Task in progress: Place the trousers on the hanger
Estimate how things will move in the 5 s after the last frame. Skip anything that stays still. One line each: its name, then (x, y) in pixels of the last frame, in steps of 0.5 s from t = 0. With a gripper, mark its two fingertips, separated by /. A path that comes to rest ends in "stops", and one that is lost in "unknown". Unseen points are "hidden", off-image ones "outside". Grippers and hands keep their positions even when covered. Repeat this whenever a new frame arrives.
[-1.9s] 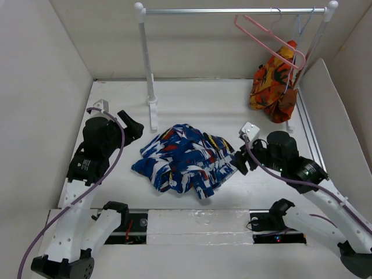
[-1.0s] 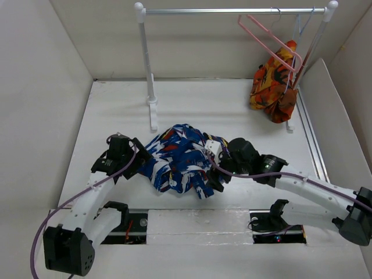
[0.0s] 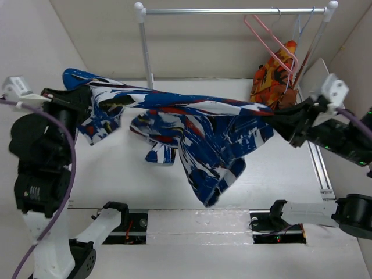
blue patterned trousers: (184, 130) (190, 137) (192, 139) (192, 138) (194, 139) (204, 150) (213, 160) (213, 160) (213, 160) (213, 154) (213, 150)
robot's left gripper: (85, 85)/(87, 83) (118, 98)/(123, 95) (156, 112)/(172, 109) (153, 168)/(167, 161) (165, 163)/(166, 162) (196, 176)/(213, 177) (157, 172)/(167, 167) (153, 188)/(167, 186) (157, 189)/(159, 190) (131, 132)/(133, 132) (121, 111)/(130, 109)
robot's right gripper: (260, 110)/(261, 110) (246, 121)/(246, 121) (242, 128)/(243, 128) (252, 169)/(266, 168) (253, 164)/(253, 164) (297, 145)/(301, 146) (254, 152)/(254, 152) (229, 156)/(237, 150) (240, 145)/(248, 138) (235, 151)/(241, 145) (230, 155)/(230, 155)

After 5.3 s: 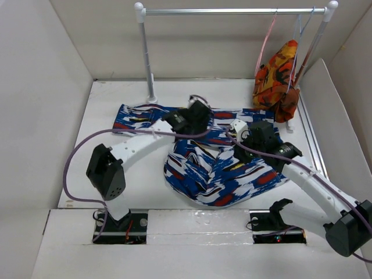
blue patterned trousers: (213, 150) (213, 150) (212, 150) (210, 150) (208, 150) (198, 146) stops
robot's left gripper: (183, 132)/(198, 135) (167, 138)/(184, 137) (182, 150)/(185, 150) (175, 155)/(177, 154) (164, 156)/(165, 155) (101, 150)/(111, 135) (136, 123)/(147, 118) (141, 127)/(150, 125) (141, 128)/(143, 127) (91, 115)/(93, 114) (98, 120)/(111, 108)
robot's right gripper: (233, 155)/(234, 155) (230, 167)/(238, 160) (232, 167)/(241, 160) (236, 166)/(245, 161) (240, 163)/(250, 159) (241, 163)/(251, 159) (250, 154)/(250, 154) (257, 155)/(266, 153) (264, 160)/(276, 161) (268, 162)/(280, 166) (276, 162)/(276, 162)

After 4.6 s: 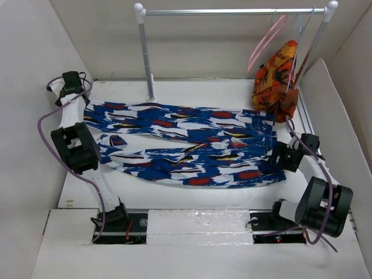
blue patterned trousers: (192, 145) (196, 148) (201, 152) (201, 152) (199, 150) (196, 150) (194, 152) (194, 152) (194, 152) (195, 152) (199, 153)
robot's left gripper: (77, 115)/(83, 108) (117, 116)/(131, 107) (104, 141)/(120, 127) (105, 167)/(116, 153) (105, 154)/(106, 152) (94, 148)/(104, 133) (83, 150)/(93, 135) (90, 161)/(98, 150) (90, 157)/(91, 156) (93, 155)/(94, 154) (89, 159)/(90, 158)
robot's right gripper: (268, 162)/(280, 166) (281, 164)/(281, 164) (272, 145)/(285, 149) (236, 161)/(246, 156) (228, 164)/(237, 157) (234, 167)/(244, 160) (237, 163)/(237, 163) (246, 157)/(258, 153) (278, 159)/(291, 165) (280, 155)/(280, 155) (297, 147)/(298, 148)

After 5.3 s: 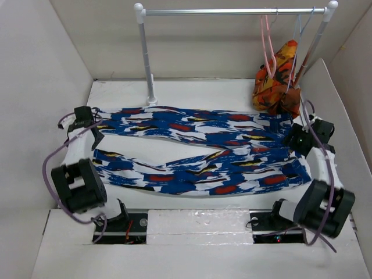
robot's left gripper: (86, 156)/(96, 145) (94, 159)/(104, 149) (98, 154)/(99, 153) (84, 157)/(85, 156) (85, 140)/(86, 139) (86, 145)/(96, 136) (92, 172)/(97, 161) (95, 167)/(96, 165) (98, 158)/(98, 156) (104, 150)/(105, 148) (100, 152)/(100, 150)
robot's right gripper: (281, 141)/(291, 146) (242, 155)/(249, 153) (225, 167)/(233, 162) (233, 162)/(242, 160) (236, 151)/(246, 148) (242, 153)/(247, 151) (240, 168)/(244, 166) (244, 174)/(252, 172) (274, 175)/(283, 182) (289, 178)/(296, 189) (291, 182)/(291, 182)

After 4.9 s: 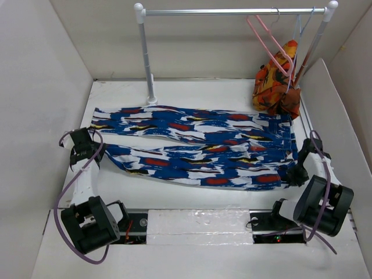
blue patterned trousers: (201, 148) (200, 138) (201, 129) (201, 127) (201, 127) (201, 127) (201, 128) (202, 154) stops
robot's left gripper: (102, 151)/(102, 149) (95, 150)/(96, 148) (93, 124)/(94, 122) (93, 112)/(102, 102) (98, 138)/(107, 126) (109, 136)/(116, 125) (108, 129)/(109, 128) (98, 157)/(100, 154) (88, 146)/(96, 135) (89, 134)/(94, 128) (86, 137)/(91, 131)
robot's right gripper: (290, 184)/(291, 185) (300, 157)/(300, 157) (294, 118)/(294, 118) (289, 106)/(301, 111) (278, 138)/(285, 142) (265, 138)/(273, 145) (269, 140)/(269, 140) (276, 170)/(280, 173) (275, 150)/(275, 150) (248, 157)/(251, 157) (251, 159)/(259, 159)

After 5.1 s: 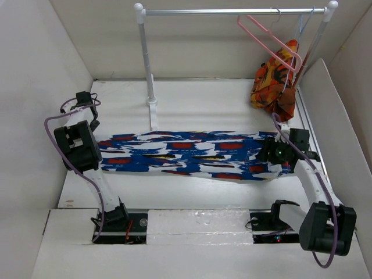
robot's left gripper: (86, 138)/(91, 132) (87, 140)/(93, 134) (89, 138)/(90, 137) (89, 137)/(90, 136) (90, 131)/(98, 124) (85, 130)/(89, 126) (88, 136)/(93, 132) (89, 137)/(92, 135) stops
robot's right gripper: (256, 156)/(265, 157) (289, 128)/(303, 134) (286, 143)/(287, 143) (294, 139)/(295, 140) (290, 139)/(295, 142) (288, 131)/(294, 135) (283, 134)/(290, 138) (280, 137)/(288, 143) stops

